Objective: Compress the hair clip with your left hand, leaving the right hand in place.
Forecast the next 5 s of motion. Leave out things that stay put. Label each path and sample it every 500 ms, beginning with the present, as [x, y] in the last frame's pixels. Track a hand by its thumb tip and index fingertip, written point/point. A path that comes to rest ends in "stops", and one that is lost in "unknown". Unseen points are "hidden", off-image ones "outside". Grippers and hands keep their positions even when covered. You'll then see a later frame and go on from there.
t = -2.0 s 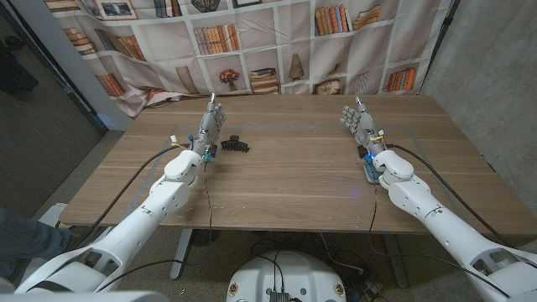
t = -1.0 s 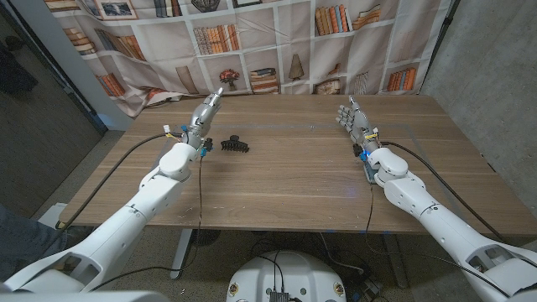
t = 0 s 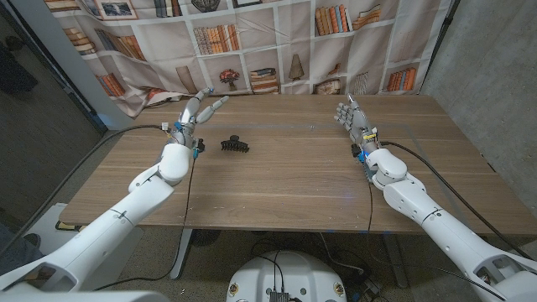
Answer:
left robot hand: [228, 97]/[212, 89] [229, 101]/[214, 89] [227, 105]/[216, 91] [229, 110]/[219, 94] [230, 117]/[224, 97] [232, 124]/[227, 104] [229, 130]/[229, 112] [227, 135]/[230, 118] [225, 138]/[231, 121] [223, 138]/[231, 121] [224, 141]/[233, 124]

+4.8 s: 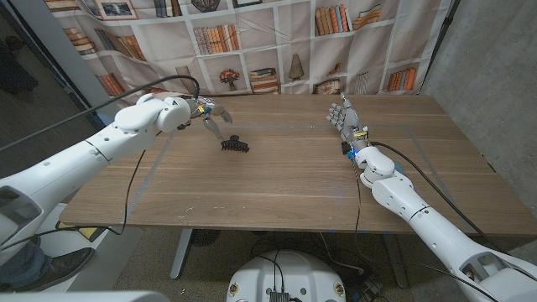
left robot hand: [222, 139]/[232, 122] [227, 144]/[236, 127] [230, 147]/[238, 131] [231, 148]/[238, 134] [232, 148]/[238, 135] [233, 148]/[238, 136] [233, 148]/[237, 136] [233, 148]/[237, 137] [234, 147]/[237, 136] stops

